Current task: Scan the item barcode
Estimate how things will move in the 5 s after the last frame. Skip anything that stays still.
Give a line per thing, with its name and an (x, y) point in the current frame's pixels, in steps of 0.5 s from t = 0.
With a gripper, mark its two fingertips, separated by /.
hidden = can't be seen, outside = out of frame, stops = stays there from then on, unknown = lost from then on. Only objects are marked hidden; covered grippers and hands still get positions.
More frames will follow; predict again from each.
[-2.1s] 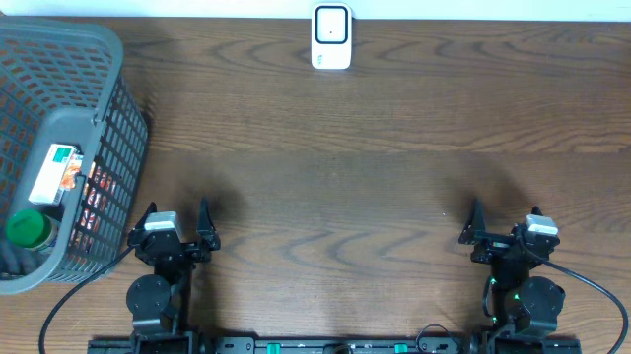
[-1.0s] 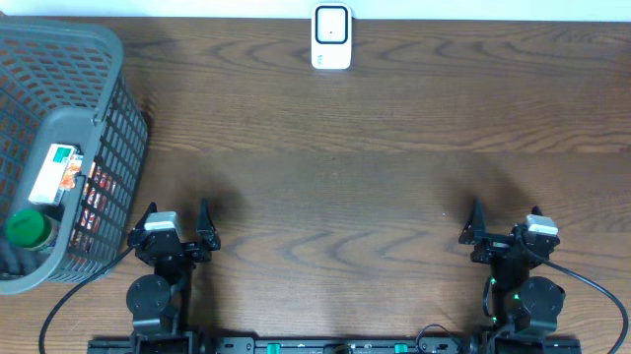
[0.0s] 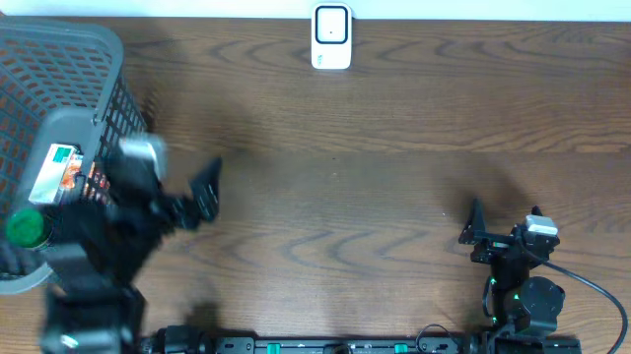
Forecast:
green-lidded jar: (33, 230) hidden (33, 230) (33, 230) (33, 230) (33, 230) (33, 230) hidden hidden hidden (43, 122)
robot's left gripper: (164, 144)/(216, 153) (75, 123)/(139, 98) outside outside outside/(25, 189) (13, 243)/(57, 207) (20, 245)/(61, 208) (35, 250)/(65, 213) (34, 247)/(57, 219) (12, 219)/(26, 183) (46, 148)/(47, 109)

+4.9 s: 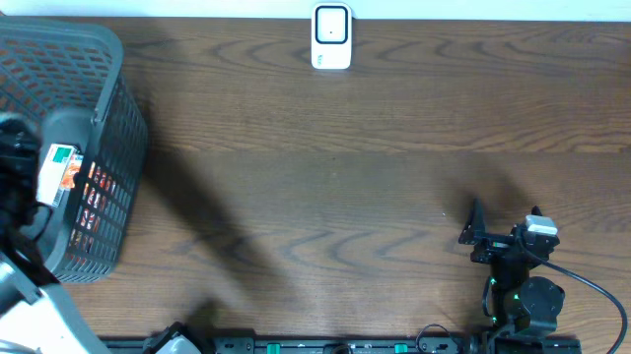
green-lidded jar: (14, 132) (103, 102) hidden hidden (319, 164) stops
robot's left gripper: (22, 163)/(22, 122) (182, 122)/(202, 93) (291, 153)/(324, 146) (297, 171)/(337, 173) (215, 73)/(282, 68) outside/(11, 115) (49, 184)/(77, 142) (67, 184)/(91, 146) (77, 192)/(99, 154) (76, 190)/(92, 161) (79, 205)/(96, 181)

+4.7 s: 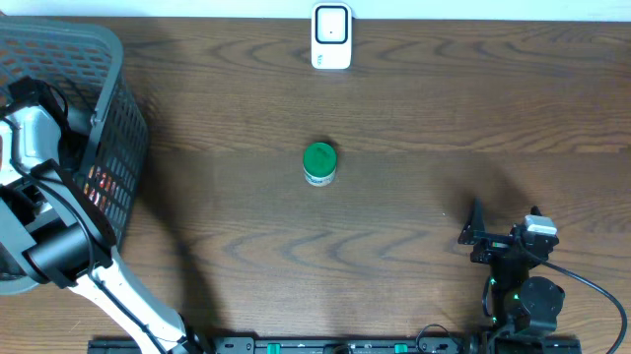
small orange packet: hidden hidden hidden (211, 149) hidden (275, 184) stops
robot's left gripper: (77, 192)/(92, 167) (50, 189)/(69, 160) (63, 153)/(86, 115) (221, 169)/(254, 153) (256, 184)/(286, 174) (241, 164)/(287, 149) (1, 144)/(47, 80) outside/(3, 123) outside/(40, 142) outside/(55, 142) (31, 182)/(82, 169)

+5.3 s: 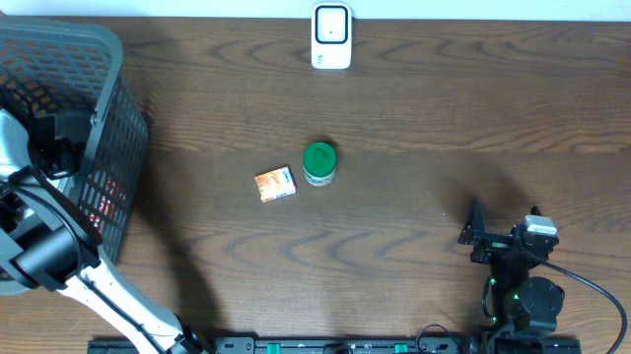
white and green box: (52, 174) (51, 174) (48, 174) (47, 174) (46, 173) (45, 174) (14, 114) (198, 110) (348, 138) (386, 171) (379, 198)
robot's left gripper: (38, 183)/(87, 172) (17, 191)/(67, 177) (19, 180)/(67, 165) (32, 181)/(75, 167) (41, 178)/(65, 169) (43, 178)/(62, 167) outside/(1, 79) (206, 100)/(226, 102) (353, 132)/(372, 141) (380, 169)/(396, 179) (376, 177)/(396, 201)

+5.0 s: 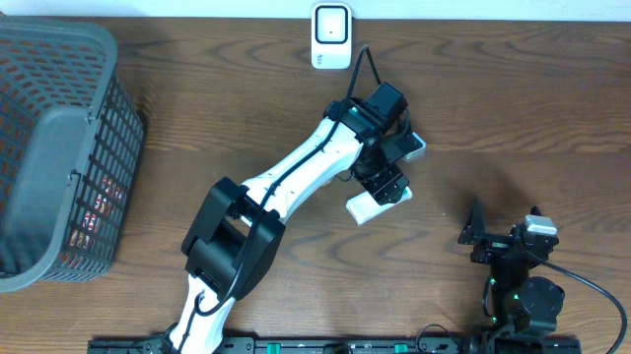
red candy bar: (94, 216) (94, 216) hidden (94, 216) (94, 216) (94, 216) (94, 215) (92, 210) (85, 205) (77, 200) (78, 192)
robot's left gripper: (376, 177)/(396, 201) (368, 149)/(396, 187) (115, 103)/(200, 105) outside outside/(7, 165) (54, 238)/(46, 194) (85, 248)/(72, 208) (80, 233)/(71, 211) (81, 212)/(78, 201) (5, 178)/outside (64, 205)/(56, 159)

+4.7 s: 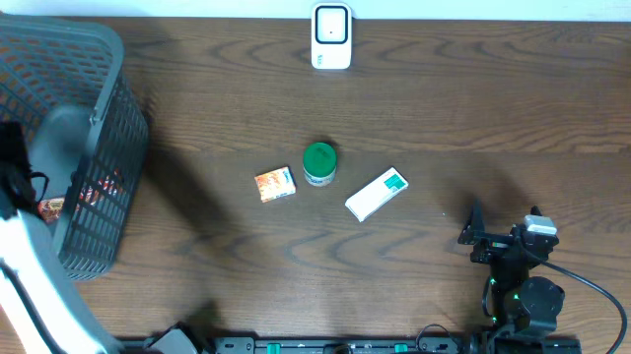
green-lidded jar: (319, 164) (319, 164) (319, 164) (319, 164) (319, 164) (319, 164) (322, 164) (338, 166) (344, 168) stops
red candy bar: (77, 200) (78, 188) (79, 177) (27, 125) (136, 129) (234, 162) (298, 193) (316, 196) (322, 197) stops
robot's left gripper: (13, 194)/(2, 137) (76, 207)/(69, 163) (82, 184)/(80, 175) outside (132, 126)/(133, 120) (248, 165)/(253, 162) (293, 193)/(298, 190) (310, 198)/(315, 195) (318, 201)/(323, 197) stops
robot's right gripper: (476, 200)/(530, 208) (476, 200)/(530, 208) (476, 200)/(530, 208) (476, 200)/(530, 208) (476, 200)/(530, 208) (476, 200)/(530, 208) (476, 200)/(530, 208) (476, 200)/(530, 208) (487, 198)/(542, 211) (486, 194)/(528, 210) (442, 206)/(463, 210)

